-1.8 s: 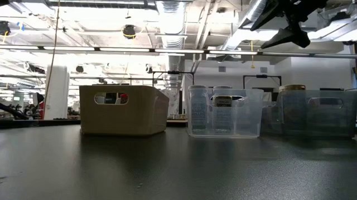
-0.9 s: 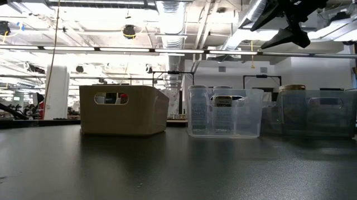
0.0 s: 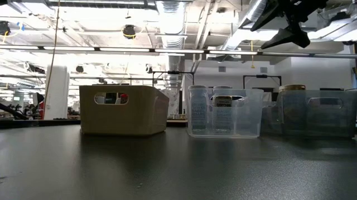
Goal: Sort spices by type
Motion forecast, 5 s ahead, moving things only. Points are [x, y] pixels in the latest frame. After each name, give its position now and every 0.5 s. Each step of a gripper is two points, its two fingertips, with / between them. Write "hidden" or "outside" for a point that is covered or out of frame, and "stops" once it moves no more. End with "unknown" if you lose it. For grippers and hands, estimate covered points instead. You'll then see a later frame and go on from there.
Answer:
white-lidded bagel sesame seasoning jar: hidden hidden hidden hidden hidden [209, 46] [211, 56] [208, 79] [204, 99] [203, 106] [203, 106]
robot's left gripper: outside outside outside outside [147, 23]/[149, 12] [208, 43]/[215, 35] [212, 51]/[216, 43] [211, 74]/[213, 69] [204, 96]/[205, 93] stops
robot's right gripper: [251, 30]/[262, 48] [252, 30]/[261, 48] [254, 29]/[261, 46] [257, 26]/[262, 44] [276, 25]/[281, 40] [293, 23]/[299, 38] [295, 20]/[299, 36] [295, 21]/[299, 37] stops

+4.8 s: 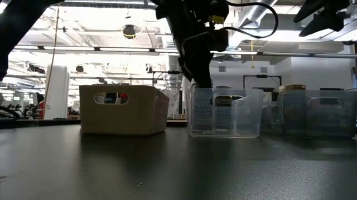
robot's left gripper: [204, 96]/[206, 94] [204, 99]/[206, 96] [203, 99]/[207, 97] [203, 100]/[206, 97] [203, 100]/[206, 97] [203, 100]/[206, 97] [202, 100]/[206, 97] [202, 100]/[206, 97] [204, 93]/[210, 88] [221, 63]/[228, 53] [225, 38]/[233, 23]

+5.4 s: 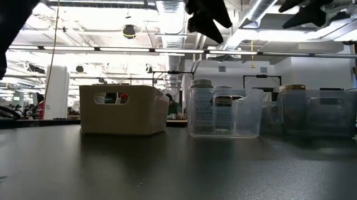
robot's left gripper: [219, 42]/[225, 29] [165, 44]/[164, 30] [122, 46]/[117, 34] [105, 56]/[100, 43] [105, 58]/[100, 46] [105, 58]/[100, 46] [105, 59]/[101, 46] [105, 59]/[102, 47] stops
robot's right gripper: [279, 13]/[283, 29] [245, 16]/[252, 30] [219, 22]/[230, 34] [260, 32]/[275, 40] [311, 17]/[333, 26] outside outside outside outside outside outside

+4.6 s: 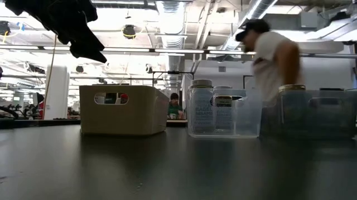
gold-lidded furikake seasoning jar: hidden hidden hidden hidden [352, 67] [349, 85] [347, 100] stops
robot's right gripper: outside outside outside outside outside/[340, 79] outside/[325, 76] outside/[320, 76] [345, 19]/[303, 43] [313, 34]/[320, 50] [333, 33]/[356, 46] [324, 56]/[350, 65]

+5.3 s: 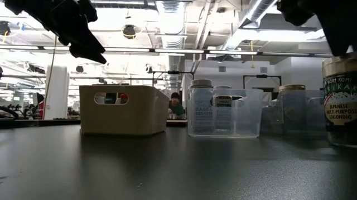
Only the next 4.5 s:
gold-lidded furikake seasoning jar: [347, 100] [347, 100] [346, 100] [340, 81] [316, 56] [289, 31] [275, 47] [265, 60] [264, 64] [266, 71]
robot's right gripper: [340, 55]/outside [347, 66]/outside [341, 79]/outside [341, 76]/outside outside/[344, 14] [296, 10]/[296, 23] [282, 37]/[271, 47] [275, 53]/[264, 62] [273, 55]/[263, 63] [272, 61]/[262, 69]

